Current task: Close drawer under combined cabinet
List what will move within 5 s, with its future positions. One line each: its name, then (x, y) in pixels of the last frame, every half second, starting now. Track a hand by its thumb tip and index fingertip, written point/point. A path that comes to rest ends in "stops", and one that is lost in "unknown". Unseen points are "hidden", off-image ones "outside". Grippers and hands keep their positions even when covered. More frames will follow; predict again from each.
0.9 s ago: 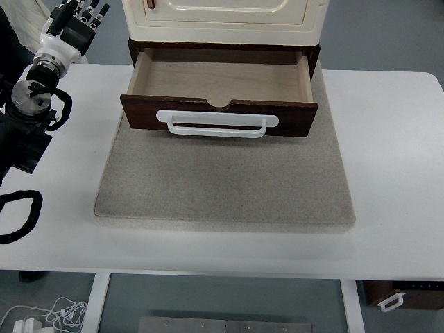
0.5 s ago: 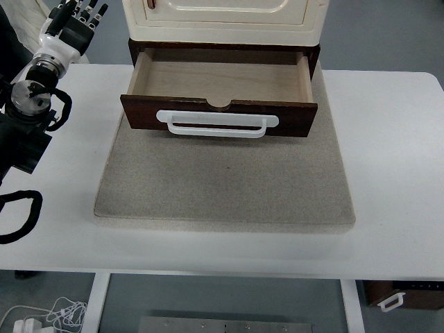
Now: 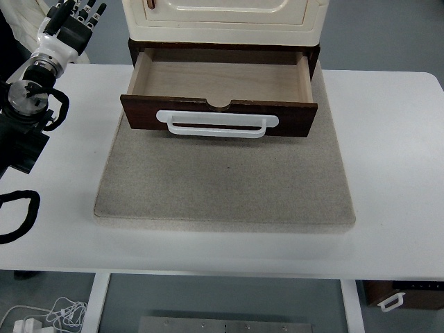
black and white robot hand: (71, 1)/(65, 0) outside outside outside outside outside (287, 205)/(346, 141) (261, 215)/(314, 162) (228, 227)/(273, 188) (221, 216)/(264, 181) (219, 199)/(258, 165)

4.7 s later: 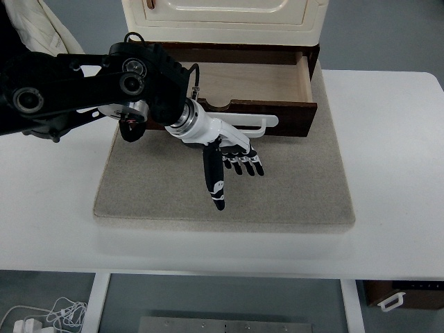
dark wooden drawer with white handle: (220, 92) (221, 85) (222, 78) (222, 71) (223, 68) stops
black and white robot hand: (221, 209)/(262, 174) (217, 192)/(254, 157) (214, 175)/(246, 140) (212, 157)/(239, 122) (214, 144)/(235, 108) (215, 139)/(236, 103) (230, 135)/(253, 95) (271, 112)/(298, 70) outside outside outside

